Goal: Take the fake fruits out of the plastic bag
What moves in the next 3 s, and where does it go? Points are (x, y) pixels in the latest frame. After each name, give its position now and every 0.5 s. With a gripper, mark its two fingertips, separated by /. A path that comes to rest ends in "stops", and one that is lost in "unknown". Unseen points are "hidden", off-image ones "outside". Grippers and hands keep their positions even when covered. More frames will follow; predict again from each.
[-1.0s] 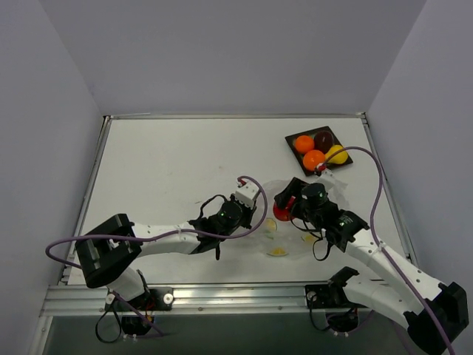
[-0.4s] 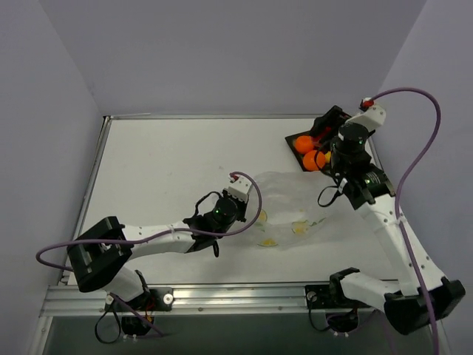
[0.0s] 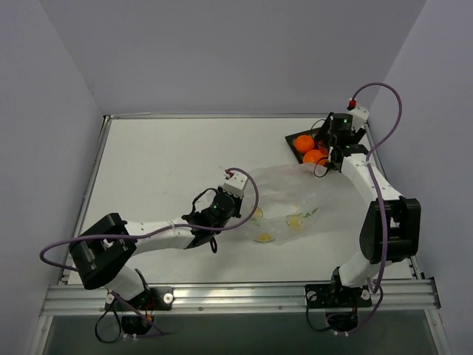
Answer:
clear plastic bag with lemon print: (288, 203) (285, 201) (286, 202) (292, 204) (317, 216) (309, 217) (309, 217)
robot's left gripper: (240, 195)/(240, 195) (240, 198)/(240, 198) (242, 199)/(242, 199) (248, 205)/(248, 205) (272, 194)/(287, 203) (249, 167)/(276, 178) (154, 179)/(181, 183)
robot's right gripper: (325, 134)/(341, 143) (318, 131)/(332, 139) (312, 130)/(332, 141) (325, 110)/(347, 124) (345, 122)/(366, 138) (358, 134)/(373, 143) (341, 164)/(360, 169)

